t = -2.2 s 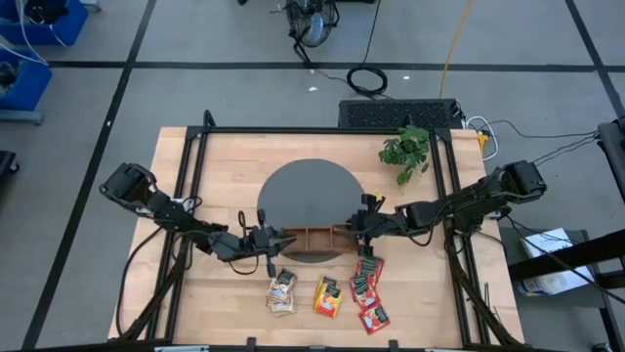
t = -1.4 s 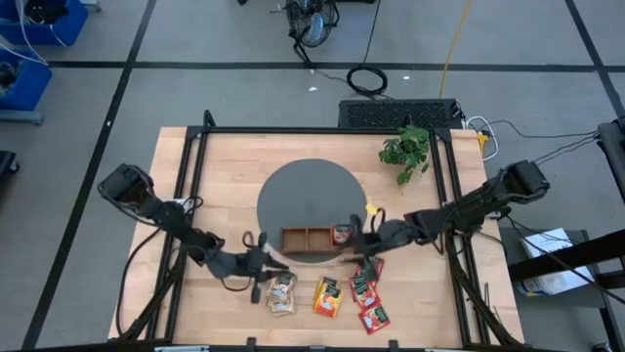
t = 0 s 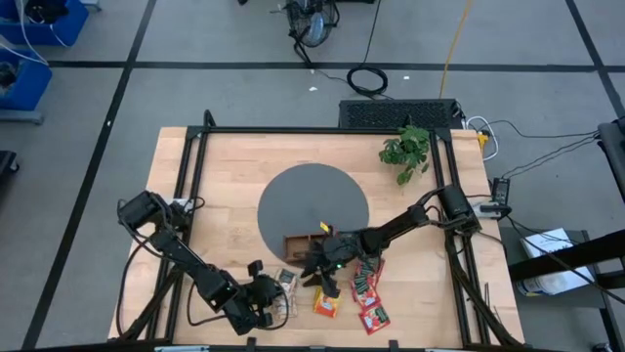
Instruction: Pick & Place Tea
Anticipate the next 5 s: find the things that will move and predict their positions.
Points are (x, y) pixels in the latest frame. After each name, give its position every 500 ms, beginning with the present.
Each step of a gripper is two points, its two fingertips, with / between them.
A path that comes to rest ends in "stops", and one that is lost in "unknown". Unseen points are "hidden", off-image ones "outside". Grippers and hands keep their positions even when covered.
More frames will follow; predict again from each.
beige tea bag: (285, 282) (285, 282) (285, 282) (285, 282) (285, 282) (286, 282) (289, 282) (291, 283) (291, 282) (297, 276) (329, 284)
robot's left gripper: (283, 291)/(283, 294) (283, 289)/(283, 292) (283, 288)/(284, 291) (288, 292)/(289, 295) (278, 287)/(279, 290) (277, 285)/(278, 288) (278, 285)/(279, 288) (280, 283)/(280, 286) (282, 285)/(282, 288) (287, 275)/(288, 278) (298, 269)/(299, 274)
robot's right gripper: (301, 286)/(299, 280) (300, 280)/(299, 273) (297, 271)/(295, 263) (304, 290)/(302, 281) (301, 280)/(299, 272) (300, 279)/(298, 272) (299, 280)/(296, 274) (298, 278)/(295, 272) (296, 278)/(296, 278) (301, 268)/(301, 268) (340, 288)/(340, 288)

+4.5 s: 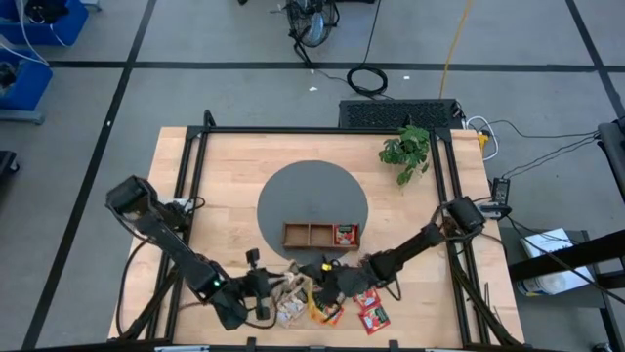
beige tea bag: (295, 276) (327, 284) (347, 292) (344, 296) (337, 291) (329, 282) (331, 281) (333, 280) (336, 279) (343, 275) (345, 269)
robot's left gripper: (287, 277)/(287, 280) (297, 270)/(298, 274) (327, 281)/(324, 303) (335, 288)/(326, 312) (337, 273)/(333, 294) (340, 280)/(337, 295) (336, 291)/(335, 293) (336, 290)/(336, 290) (339, 281)/(339, 281) (342, 275)/(342, 276) (342, 271)/(342, 272)
robot's right gripper: (300, 269)/(300, 269) (337, 285)/(337, 285) (354, 284)/(354, 284) (355, 290)/(355, 290) (347, 288)/(347, 288) (336, 282)/(336, 282) (339, 282)/(339, 282) (342, 278)/(342, 277) (358, 269)/(360, 260) (351, 269)/(351, 260) (347, 270)/(347, 260)

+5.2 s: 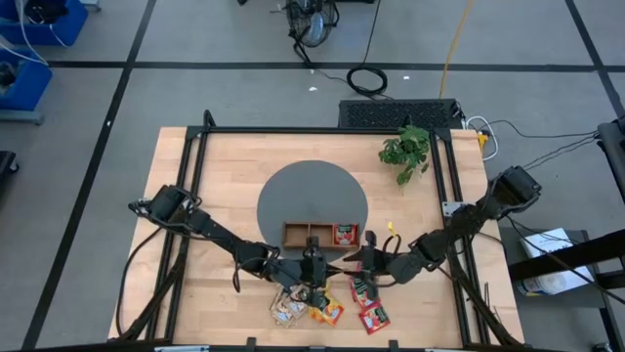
beige tea bag: (344, 268) (342, 266) (343, 261) (341, 262) (341, 262) (341, 261) (339, 260) (322, 252) (301, 241) (296, 238) (296, 238)
robot's left gripper: (342, 271)/(342, 271) (342, 271)/(342, 271) (341, 270)/(341, 270) (341, 269)/(341, 270) (341, 269)/(341, 270) (340, 268)/(340, 277) (312, 277)/(312, 293) (297, 289)/(297, 290) (291, 296)/(291, 299) (287, 301)/(287, 303) (287, 300)/(287, 302)
robot's right gripper: (341, 270)/(341, 260) (339, 270)/(339, 260) (339, 277)/(338, 266) (339, 272)/(339, 262) (338, 265)/(338, 264) (339, 263)/(339, 263) (340, 259)/(340, 259) (328, 246)/(328, 246) (310, 230)/(310, 230) (301, 227)/(301, 227) (304, 227)/(304, 227)

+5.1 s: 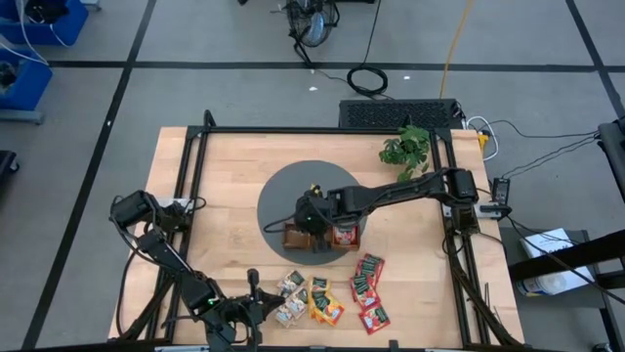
robot's left gripper: (287, 300)/(287, 302) (288, 298)/(288, 300) (289, 296)/(289, 298) (289, 294)/(289, 296) (289, 293)/(289, 295) (290, 292)/(290, 294) (296, 267)/(297, 269) (301, 244)/(301, 246) (288, 235)/(288, 250) (295, 229)/(295, 246) (295, 231)/(295, 240)
robot's right gripper: (303, 227)/(303, 227) (306, 222)/(306, 222) (300, 223)/(300, 223) (305, 223)/(305, 222) (304, 224)/(303, 219) (320, 227)/(318, 218) (364, 242)/(364, 242) (371, 224)/(371, 224) stops

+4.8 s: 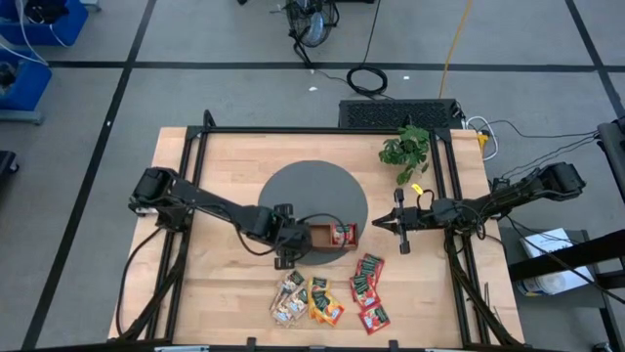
robot's left gripper: (294, 232)/(294, 244) (297, 232)/(297, 232) (300, 223)/(300, 223) (292, 223)/(292, 223) (293, 227)/(293, 227) (295, 230)/(295, 230) (294, 226)/(295, 233) (291, 212)/(293, 225) (304, 269)/(304, 275) (317, 312)/(316, 313) (317, 328)/(317, 328)
robot's right gripper: (371, 221)/(371, 221) (371, 221)/(371, 221) (371, 221)/(371, 221) (371, 221)/(371, 221) (371, 221)/(371, 221) (371, 221)/(371, 221) (371, 220)/(371, 220) (371, 220)/(371, 220) (372, 228)/(372, 228) (374, 238)/(374, 238) (357, 294)/(357, 294)

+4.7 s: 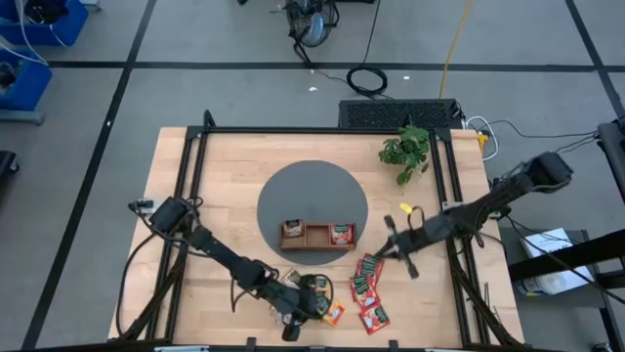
yellow tea bag: (330, 311) (334, 313) (337, 314) (340, 317) (339, 321) (339, 321) (339, 321) (340, 321) (341, 321) (338, 313) (336, 306)
robot's left gripper: (323, 320)/(322, 321) (318, 316)/(318, 316) (320, 305)/(320, 305) (322, 299)/(322, 300) (323, 299)/(323, 300) (323, 299)/(323, 299) (323, 298)/(323, 298) (323, 296)/(323, 297) (323, 296)/(324, 297) (324, 295)/(324, 297) (326, 298)/(326, 302)
robot's right gripper: (372, 260)/(372, 260) (347, 299)/(347, 299) (340, 300)/(339, 299) (348, 319)/(344, 313) (344, 311)/(340, 304) (348, 312)/(341, 302) (348, 310)/(343, 299) (348, 314)/(343, 304) (345, 312)/(343, 308) (342, 306)/(342, 306) (340, 288)/(340, 288)

